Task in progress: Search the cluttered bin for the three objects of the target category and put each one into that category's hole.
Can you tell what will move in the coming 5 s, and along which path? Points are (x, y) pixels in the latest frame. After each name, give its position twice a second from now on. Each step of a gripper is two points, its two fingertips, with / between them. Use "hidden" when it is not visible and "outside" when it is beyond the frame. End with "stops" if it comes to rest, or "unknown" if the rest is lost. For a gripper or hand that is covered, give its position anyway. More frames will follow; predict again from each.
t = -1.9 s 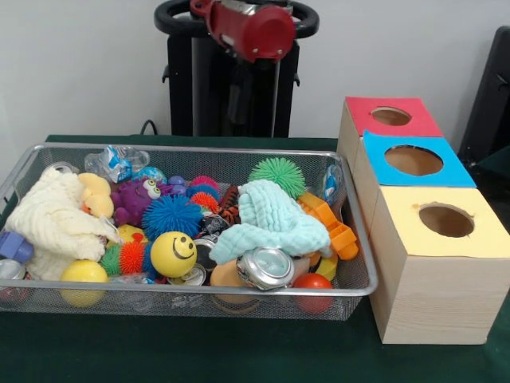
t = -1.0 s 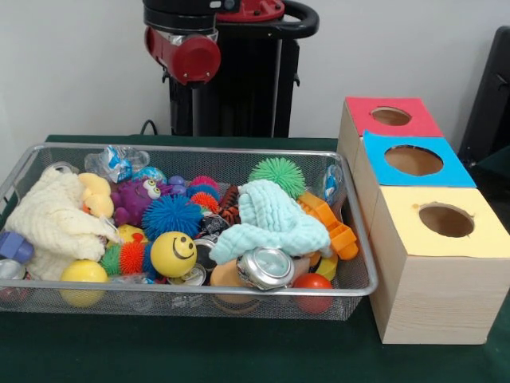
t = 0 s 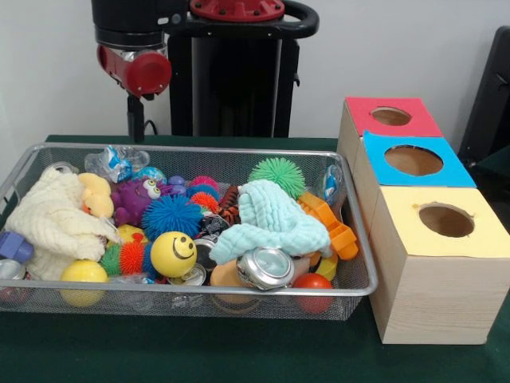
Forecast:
yellow plush duck: (95, 196) (95, 196) (95, 196) (95, 196) (95, 196) (95, 196) (97, 201) (105, 218) (103, 220) (102, 220) (105, 216)
gripper: (131, 137)/(131, 137) (125, 144)/(125, 144) (145, 168)/(132, 160) (149, 186)/(130, 175) (133, 188)/(115, 177) (105, 185)/(88, 174) (107, 219)/(88, 208) (120, 248)/(99, 238) (113, 250)/(94, 241) (98, 244)/(98, 244) (100, 243)/(100, 243)

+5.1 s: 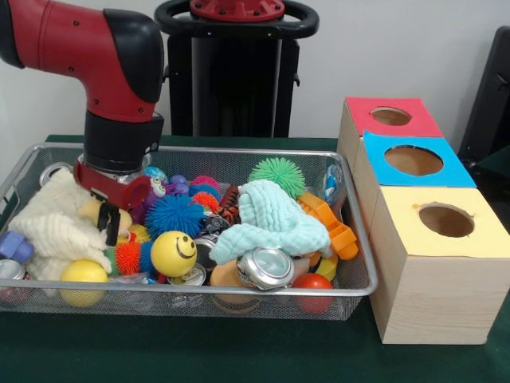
yellow plush duck: (106, 215) (134, 189) (175, 156) (218, 124) (258, 84) (284, 41) (301, 12) (315, 100) (326, 205) stops
cream cloth: (60, 227) (70, 223) (91, 218) (127, 209) (186, 189) (232, 161) (259, 129) (254, 151) (241, 185) stops
violet toy block: (14, 247) (15, 248) (22, 254) (35, 268) (41, 268) stops
gripper: (102, 240)/(102, 240) (130, 213)/(130, 213) (167, 181)/(167, 181) (210, 152)/(210, 152) (253, 114)/(253, 114) (279, 66)/(279, 66) (294, 38)/(294, 38) (315, 31)/(287, 23) (285, 34)/(258, 26) (189, 50)/(170, 41) (158, 97)/(140, 86)

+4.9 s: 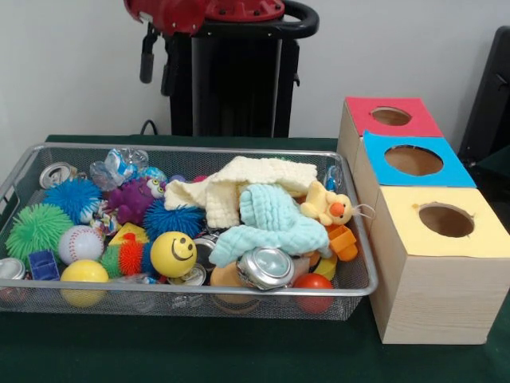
cream cloth: (241, 185) (241, 185) (241, 185) (241, 185) (241, 185) (241, 185) (241, 185) (241, 185) (243, 185) (248, 186) (252, 186)
purple rubber monster toy: (137, 200) (137, 200) (137, 200) (137, 200) (137, 201) (135, 204) (135, 205) (140, 202) (152, 195) (168, 185) (167, 182)
gripper: (162, 82)/(144, 72) (153, 122)/(135, 111) (149, 149)/(132, 138) (127, 169)/(112, 158) (129, 199)/(112, 189) (146, 217)/(129, 208) (143, 217)/(124, 208) (134, 210)/(134, 210) (160, 202)/(160, 202) (180, 190)/(180, 190) (201, 188)/(180, 179)

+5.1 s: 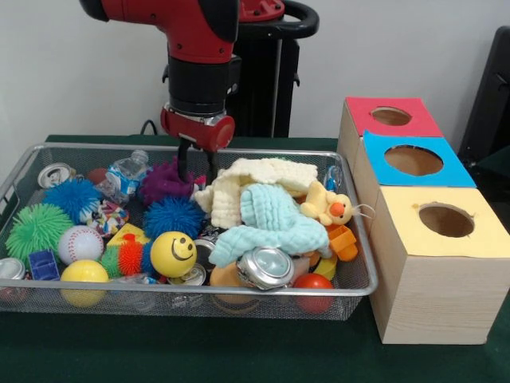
purple rubber monster toy: (167, 182) (156, 186) (153, 189) (152, 190) stops
gripper: (203, 187)/(182, 179) (207, 185)/(186, 176) (177, 167)/(157, 157) (136, 156)/(118, 145) (135, 175)/(118, 163) (148, 189)/(131, 178) (143, 193)/(126, 181) (119, 199)/(104, 187) (111, 209)/(96, 197) (134, 224)/(116, 212) (150, 230)/(131, 219)

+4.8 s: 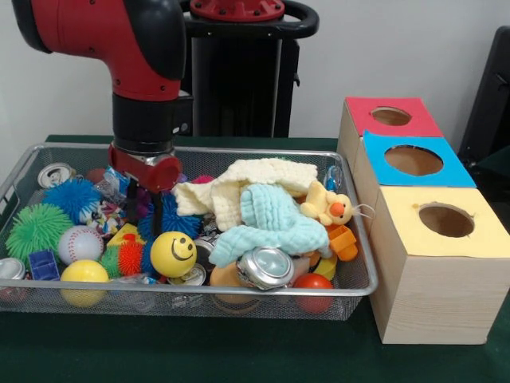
gripper: (148, 230)/(130, 218) (130, 222)/(112, 210) (94, 204)/(78, 191) (96, 210)/(81, 198) (106, 223)/(90, 211) (105, 223)/(91, 210) (105, 222)/(91, 210) (103, 221)/(89, 209) (104, 223)/(91, 211) (106, 226)/(94, 213) (114, 223)/(101, 211)

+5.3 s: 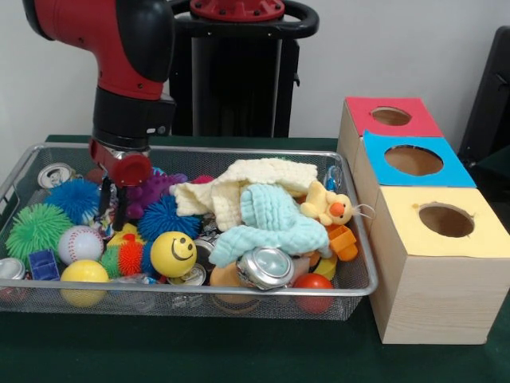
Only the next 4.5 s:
cream cloth: (245, 188) (245, 188) (245, 188) (245, 188) (245, 188) (245, 188) (245, 188) (246, 188) (251, 187) (264, 184)
purple rubber monster toy: (151, 191) (152, 192) (152, 193) (153, 193) (155, 191) (154, 191) (156, 187) (163, 180) (185, 173) (232, 147)
multicolored rope ball: (106, 223) (107, 222) (108, 222) (107, 221) (103, 216) (101, 215) (108, 212) (119, 201) (142, 177) (192, 128)
crushed plastic bottle: (121, 180) (121, 180) (121, 181) (121, 182) (119, 182) (119, 181) (120, 176) (123, 167) (126, 185) (131, 190)
gripper: (114, 224)/(102, 212) (120, 223)/(108, 210) (129, 223)/(117, 210) (127, 226)/(113, 213) (116, 214)/(116, 214) (114, 212)/(114, 212) (119, 199)/(119, 199) (132, 189)/(132, 189) (166, 161)/(166, 161) (214, 116)/(214, 116)

